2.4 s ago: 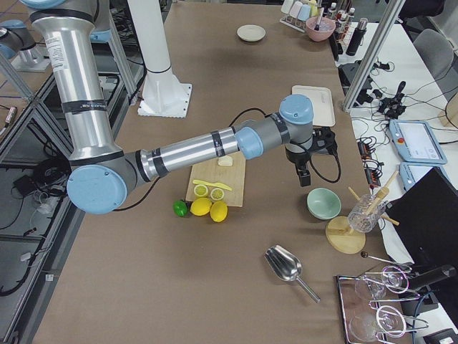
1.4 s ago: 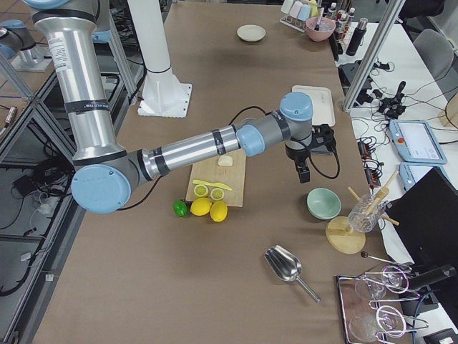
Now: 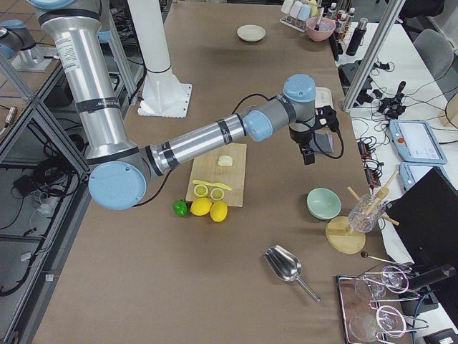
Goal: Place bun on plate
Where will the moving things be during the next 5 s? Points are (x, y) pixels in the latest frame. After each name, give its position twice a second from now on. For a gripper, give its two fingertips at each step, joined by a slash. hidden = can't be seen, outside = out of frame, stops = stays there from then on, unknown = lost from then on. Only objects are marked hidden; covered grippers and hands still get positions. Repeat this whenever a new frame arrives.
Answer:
robot's left gripper: outside/(265, 1) outside/(267, 1) outside/(269, 0) outside/(269, 0) outside/(268, 2) (267, 1)/(265, 6) (263, 7)/(260, 12) (258, 18)/(255, 22) (255, 25)/(252, 29) (254, 28)/(251, 31) (253, 30)/(253, 31)

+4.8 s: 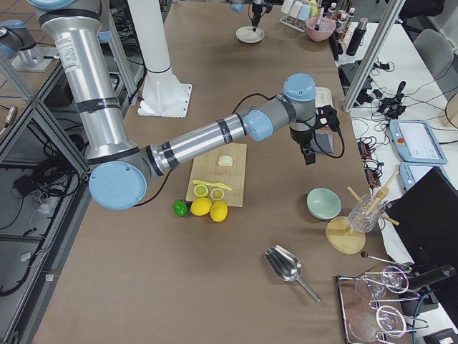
round cream plate: (250, 34) (255, 32) (260, 31) (265, 38) (269, 49) (270, 60) (259, 77) (249, 93) (245, 99) stops
robot's left gripper: (253, 30)/(252, 31) (254, 29)/(254, 30) (260, 24)/(260, 25) (273, 20)/(273, 20) (277, 30)/(277, 30) (269, 58)/(269, 58) (254, 77)/(254, 77) (248, 86)/(248, 86) (250, 83)/(247, 86) (263, 69)/(261, 72) (277, 48)/(275, 52)
robot's right gripper: (300, 143)/(308, 163) (300, 141)/(308, 160) (300, 138)/(309, 157) (299, 137)/(308, 156) (297, 142)/(305, 160) (296, 140)/(305, 159) (296, 141)/(304, 159) (292, 143)/(301, 161) (290, 146)/(299, 164) (290, 143)/(300, 161) (291, 135)/(300, 152)

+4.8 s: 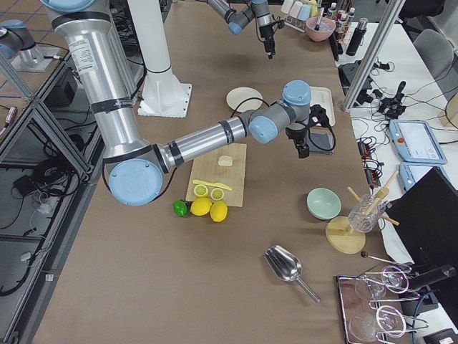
pale bun: (225, 161) (225, 161) (225, 161) (225, 161) (225, 161) (225, 161) (226, 160) (227, 159) (227, 158) (239, 141) (252, 119)
robot's left gripper: (272, 57)/(269, 61) (283, 40)/(281, 45) (287, 32)/(283, 38) stops
robot's right gripper: (291, 139)/(301, 157) (286, 137)/(294, 155) (261, 157)/(267, 176) (249, 149)/(252, 167) (238, 148)/(240, 164) (230, 151)/(231, 167) (225, 153)/(226, 168) (225, 155)/(225, 164) (227, 157)/(227, 160) (237, 142)/(237, 144) (253, 117)/(253, 118)

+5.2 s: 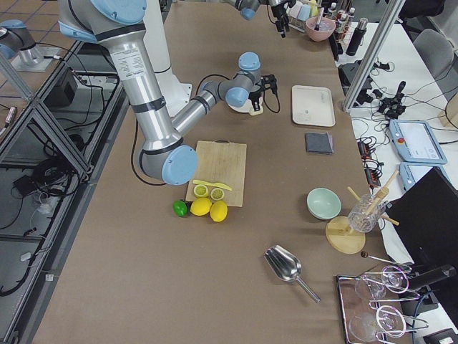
pale bun: (256, 110) (251, 106) (245, 102) stops
robot's left gripper: (287, 32)/(282, 38) (286, 37)/(282, 42) (285, 38)/(282, 42) (284, 39)/(281, 43) (283, 40)/(280, 44) (284, 36)/(282, 40) (288, 18)/(288, 22) outside outside outside outside
robot's right gripper: (255, 109)/(256, 111) (251, 96)/(251, 98) (240, 93)/(241, 95) (235, 85)/(239, 93) (237, 81)/(243, 94) (246, 81)/(252, 95) (263, 89)/(266, 103) (276, 111)/(281, 127) (285, 135)/(291, 152) (283, 159)/(291, 178) (280, 177)/(287, 198)

